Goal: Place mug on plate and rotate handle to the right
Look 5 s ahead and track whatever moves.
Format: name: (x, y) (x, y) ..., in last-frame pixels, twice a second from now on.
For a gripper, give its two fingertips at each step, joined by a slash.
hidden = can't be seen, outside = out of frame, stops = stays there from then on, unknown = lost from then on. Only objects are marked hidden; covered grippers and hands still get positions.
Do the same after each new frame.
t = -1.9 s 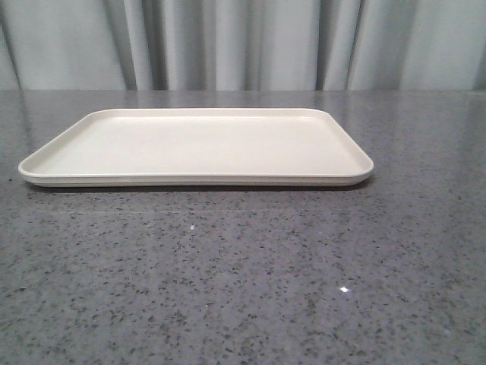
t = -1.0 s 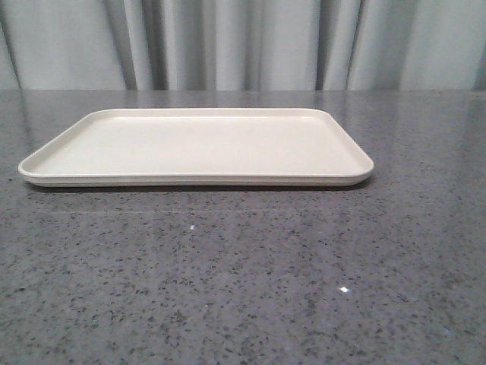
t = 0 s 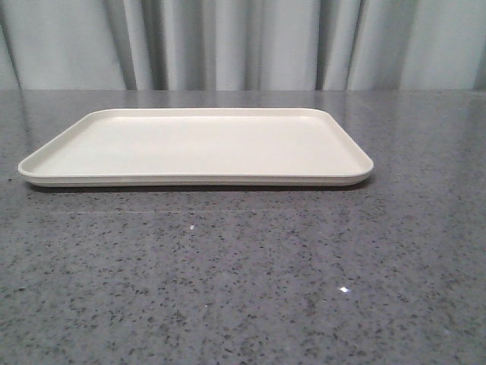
white smiley mug with black handle: hidden hidden hidden hidden hidden hidden (201, 90) (199, 99) (199, 104) (199, 105) (199, 108)
left gripper: outside outside outside outside outside outside (180, 81)/(169, 79) (179, 90)/(167, 88) (180, 95)/(168, 92) (180, 98)/(167, 94) (181, 95)/(161, 91)

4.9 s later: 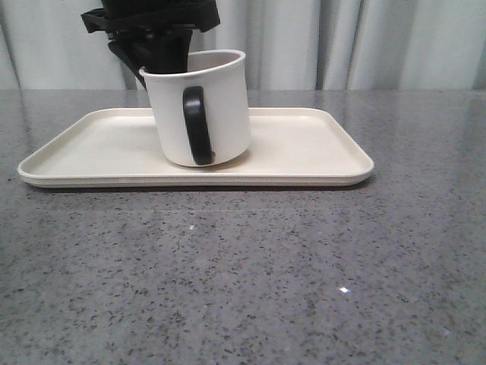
left gripper: (178, 105)/(159, 100) (191, 56)/(170, 54) outside outside outside outside outside outside outside outside outside
right gripper: outside outside outside outside outside outside outside outside (229, 0)/(262, 4) (224, 29)/(258, 35) (217, 66)/(253, 73)

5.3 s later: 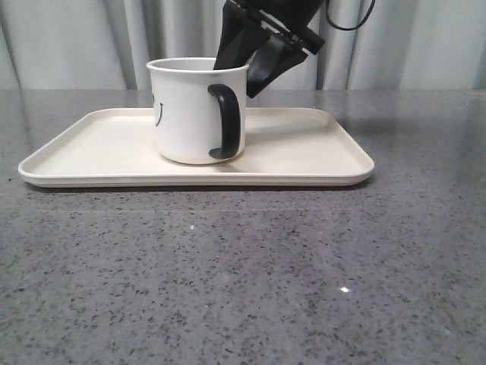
white smiley mug with black handle: (198, 109) (210, 95) (203, 36) (196, 4) (194, 9) (220, 44) (232, 49) (232, 63) (212, 78) (216, 89) (219, 98)
right gripper: (213, 88)/(251, 97) (228, 92)/(241, 96) outside outside outside (216, 31)/(225, 31) (222, 39)/(231, 38) (220, 55)/(229, 54) (197, 68)/(206, 67) (200, 80)/(209, 78) (202, 89)/(210, 86)

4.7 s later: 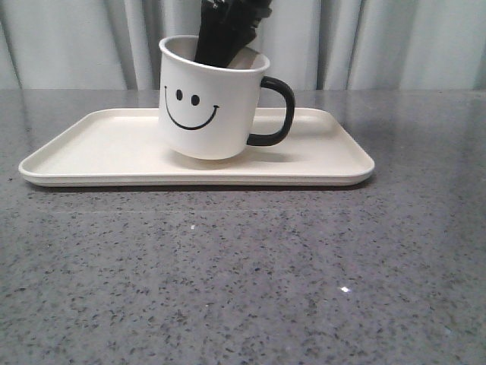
white smiley mug with black handle: (219, 97) (219, 98) (218, 99) (220, 107) (220, 107) (219, 107) (215, 106) (214, 107) (213, 107) (211, 108) (208, 110)
right gripper: (203, 88)/(211, 86) (201, 89)/(210, 87) (199, 90)/(207, 87) (201, 97)/(210, 95) (201, 97)/(210, 95) (200, 97)/(208, 95) (197, 95)/(205, 93) (195, 95)/(204, 93) (193, 95)/(204, 92) (192, 94)/(207, 90) (190, 90)/(210, 84)

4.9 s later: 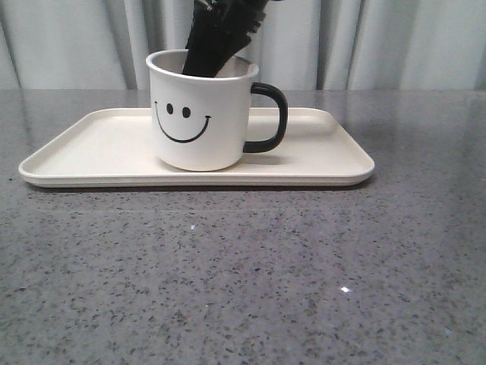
white smiley mug with black handle: (209, 109) (202, 113) (198, 116) stops

